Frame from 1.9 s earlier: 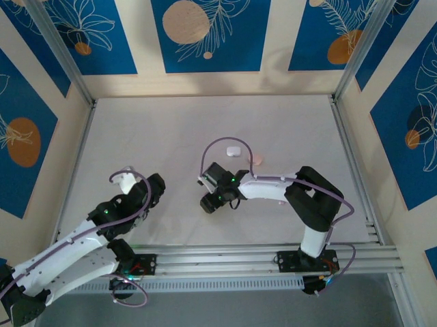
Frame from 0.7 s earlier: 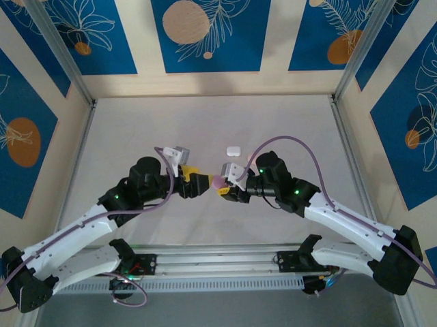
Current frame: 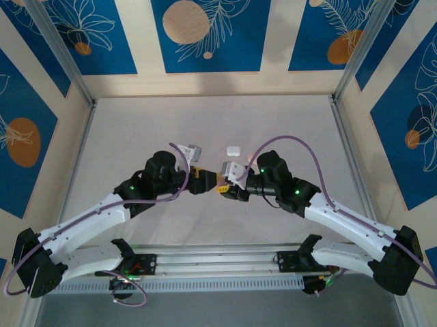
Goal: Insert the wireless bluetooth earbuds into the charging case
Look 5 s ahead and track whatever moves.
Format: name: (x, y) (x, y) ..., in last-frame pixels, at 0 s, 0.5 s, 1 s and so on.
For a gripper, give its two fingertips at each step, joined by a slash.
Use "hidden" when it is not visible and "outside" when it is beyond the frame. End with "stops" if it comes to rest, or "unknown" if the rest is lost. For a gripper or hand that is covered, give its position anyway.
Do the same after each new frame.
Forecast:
purple charging case: (220, 180) (218, 174) (214, 170) (217, 165) (219, 166) (219, 171) (218, 176) stops
robot's left gripper: (211, 173)/(220, 176) (217, 174)/(220, 174) (210, 170)/(212, 169) (213, 166)/(214, 164) (213, 166)/(215, 163) (204, 164)/(213, 176) (212, 172)/(218, 190) (217, 174)/(221, 188) (218, 174)/(221, 185) stops
robot's right gripper: (217, 187)/(220, 177) (218, 181)/(221, 171) (223, 181)/(229, 164) (218, 176)/(222, 160) (219, 171)/(221, 161) (224, 177)/(224, 169) (224, 180)/(224, 172) (225, 181)/(224, 173) (225, 181)/(224, 172) (224, 181)/(224, 172) (225, 180)/(224, 169)

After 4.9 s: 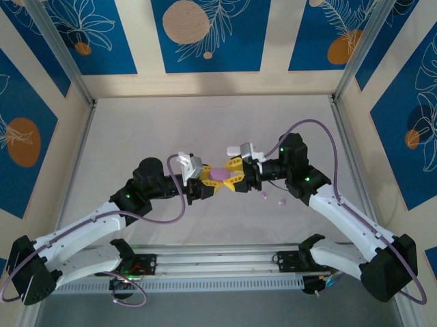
purple charging case: (219, 175) (220, 174) (220, 174) (217, 173) (216, 172) (216, 172) (215, 172) (214, 172) stops
purple earbud: (264, 196) (264, 196) (264, 196) (264, 196) (264, 196) (264, 196) (264, 196) (264, 196) (265, 196) (266, 196) (249, 187)
robot's right gripper: (224, 181)/(224, 170) (226, 173)/(227, 161) (224, 169)/(226, 158) (241, 154)/(249, 145) (261, 172)/(271, 177) (263, 191)/(272, 194) (261, 191)/(268, 192) (261, 191)/(268, 192) (262, 193)/(267, 194) (263, 194)/(266, 194) (243, 180)/(246, 181)

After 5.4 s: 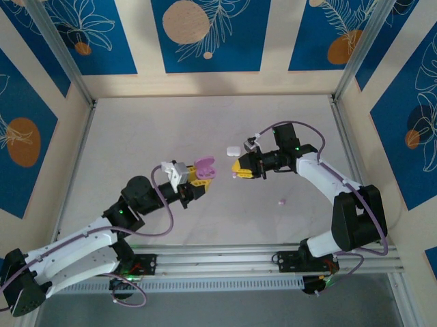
purple charging case: (206, 169) (206, 170) (208, 171) (211, 169) (215, 168) (215, 168) (215, 168) (214, 168) (215, 168) (211, 166) (209, 166)
purple earbud: (235, 174) (236, 172) (236, 170) (229, 172) (221, 170) (214, 171) (212, 172) (212, 172) (212, 172) (208, 170) (206, 170)
robot's left gripper: (205, 172)/(210, 179) (205, 172)/(209, 180) (207, 173)/(211, 180) (212, 170)/(216, 178) (214, 169)/(219, 176) (215, 169)/(219, 176) (215, 168)/(219, 176) (215, 168)/(219, 176) (215, 169)/(219, 176) (211, 166)/(215, 174) (209, 167)/(214, 175)
robot's right gripper: (232, 169)/(233, 172) (233, 167)/(234, 169) (235, 164)/(236, 165) (227, 167)/(228, 169) (220, 164)/(221, 165) (212, 166)/(213, 167) (210, 166)/(212, 166) (208, 167)/(212, 166) (210, 166)/(216, 165) (237, 162)/(243, 159) (276, 171)/(285, 178)

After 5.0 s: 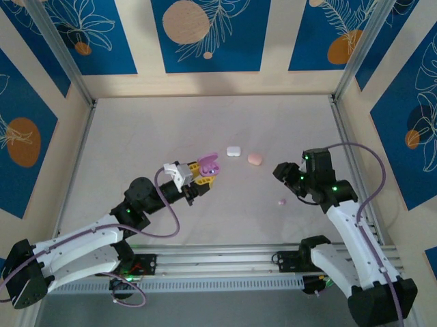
purple charging case: (209, 166) (209, 167) (210, 167) (210, 167) (210, 167) (210, 168) (210, 168) (211, 169) (213, 171) (214, 173) (216, 174)
purple earbud: (206, 170) (207, 170) (207, 171) (207, 171) (207, 171) (208, 171) (208, 171) (209, 173) (211, 175) (211, 177) (212, 178)
purple earbud: (282, 202) (282, 202) (282, 202) (281, 202) (280, 201) (279, 201) (278, 200) (271, 191) (254, 175) (239, 172) (229, 177)
robot's left gripper: (209, 167)/(214, 175) (209, 169)/(214, 176) (210, 169)/(214, 176) (210, 169)/(214, 176) (210, 169)/(214, 177) (210, 169)/(214, 177) (210, 169)/(214, 177) (210, 170)/(215, 178) (213, 173)/(218, 181) stops
robot's right gripper: (276, 172)/(285, 179) (280, 193)/(288, 202) (281, 196)/(287, 203) (280, 198)/(285, 204) (279, 197)/(284, 202) (279, 198)/(283, 201) (278, 198)/(282, 201) (273, 191)/(276, 194) (256, 170)/(259, 172) (239, 169)/(243, 169) (230, 174)/(234, 173)

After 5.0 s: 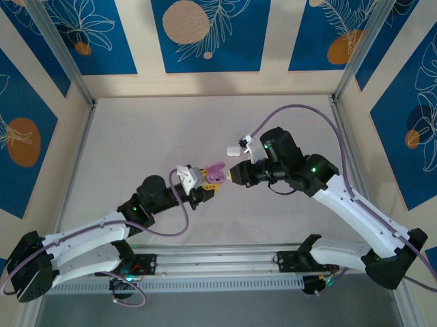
robot's right gripper: (230, 174)/(233, 173) (225, 174)/(228, 172) (223, 176)/(227, 174) (221, 178)/(226, 175) (220, 179)/(226, 175) (235, 167)/(242, 164) (227, 160)/(234, 160) (219, 165)/(227, 167) (223, 172)/(229, 174) (221, 175)/(225, 178) (219, 177)/(222, 179)

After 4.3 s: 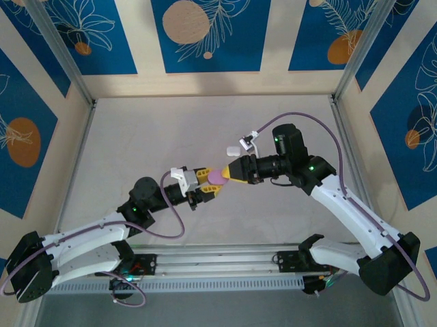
purple charging case: (218, 177) (218, 177) (218, 177) (222, 176) (233, 176) (244, 176) (240, 181) (231, 182) stops
robot's left gripper: (218, 175)/(221, 184) (218, 174)/(221, 183) (217, 174)/(221, 183) (217, 173)/(221, 183) (210, 167)/(220, 187) (188, 162)/(206, 176) (171, 164)/(194, 173) (169, 165)/(192, 174) (169, 165)/(193, 174) (166, 163)/(190, 171) (127, 156)/(153, 153)
robot's right gripper: (222, 175)/(227, 177) (220, 177)/(223, 179) (219, 177)/(221, 179) (218, 176)/(220, 178) (224, 170)/(226, 172) (246, 175)/(249, 178) (242, 182)/(245, 185) (230, 179)/(233, 182) (233, 178)/(241, 185) (253, 156)/(268, 162) (281, 160)/(301, 162)

